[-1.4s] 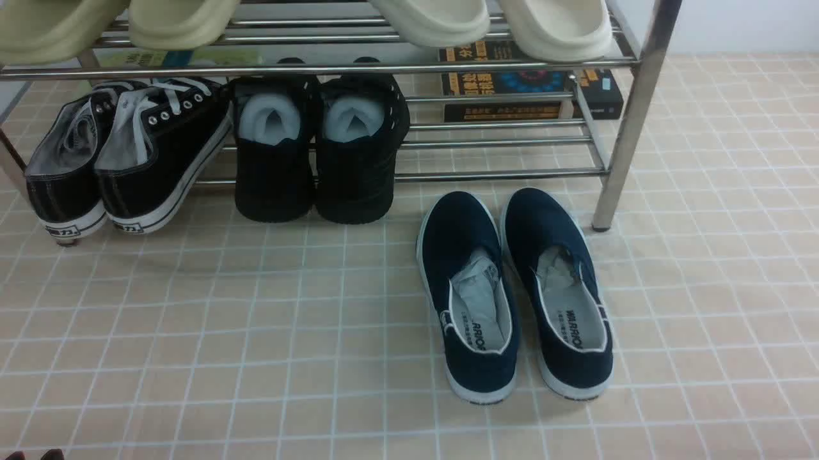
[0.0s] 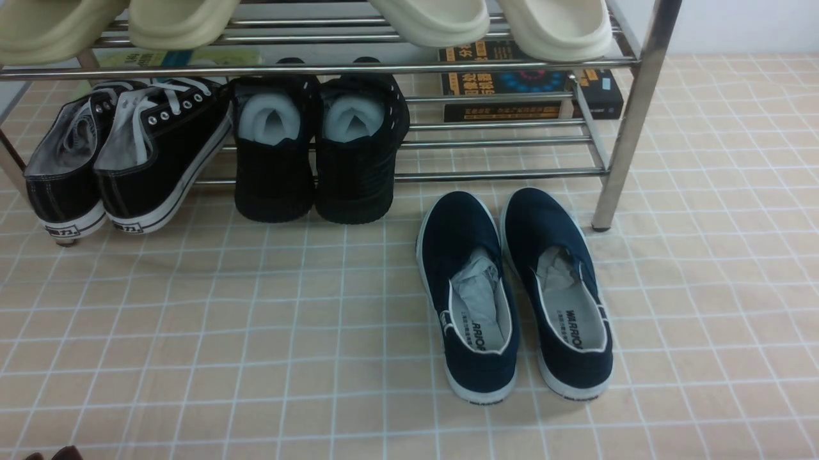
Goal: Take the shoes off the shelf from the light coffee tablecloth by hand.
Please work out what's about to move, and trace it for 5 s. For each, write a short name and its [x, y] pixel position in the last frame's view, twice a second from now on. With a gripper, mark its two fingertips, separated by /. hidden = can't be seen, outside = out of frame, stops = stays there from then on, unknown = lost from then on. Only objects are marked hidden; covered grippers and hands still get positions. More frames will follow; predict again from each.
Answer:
black lace-up canvas sneaker: [79, 156] [79, 156] [79, 156] [79, 156] [78, 156] [78, 156] [79, 156] [69, 164] [37, 159] [22, 167] [33, 238]
robot's left gripper: outside outside/[86, 448] [11, 360]/[11, 360] outside outside outside/[25, 148] [6, 178]/[46, 171] [29, 198]/[30, 197] outside outside outside

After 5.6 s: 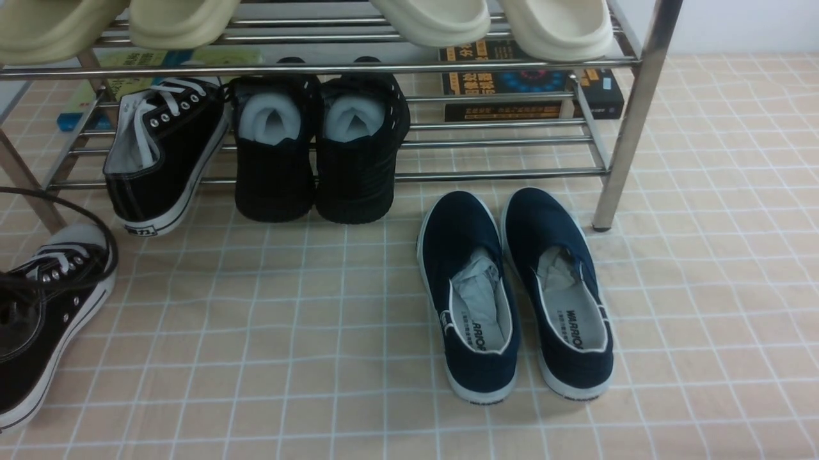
black lace-up canvas sneaker: [164, 151] [164, 151] [164, 151] [164, 151] [164, 151] [163, 149] [162, 146] [120, 225] [83, 303] [104, 295] [113, 299]
robot's left gripper: outside outside outside outside/[3, 359] outside/[29, 204] [72, 175]/[109, 151] [120, 188]/[135, 178] [75, 207]/[76, 206] [9, 349]/[12, 349] [43, 333]/[45, 333] [54, 346]/[56, 345]

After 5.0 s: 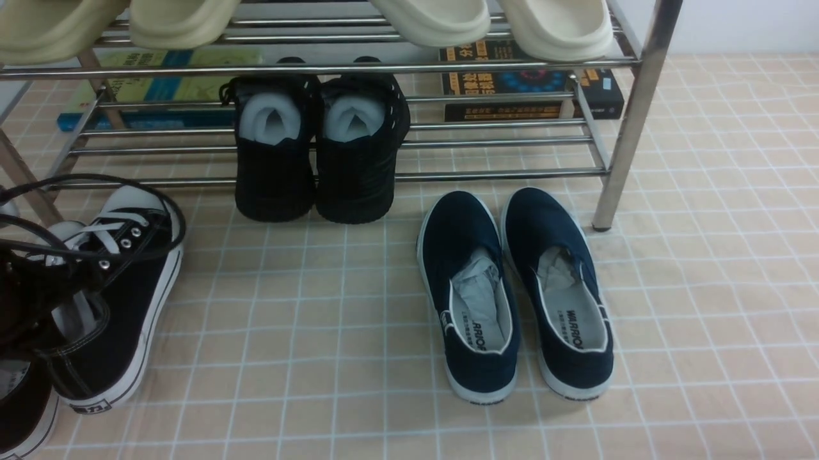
black lace-up canvas sneaker: [113, 299] [122, 297] [166, 309] [146, 310] [125, 322] [127, 326] [132, 336] stops
robot's left gripper: [54, 346]/[56, 345] [67, 342]/[69, 342] [118, 332]/[120, 332] [70, 335]/[72, 335] [52, 348]/[55, 347] [48, 352]/[62, 348] outside [65, 385]/[65, 385] [36, 383]/[37, 383] [33, 450]/[36, 450] outside

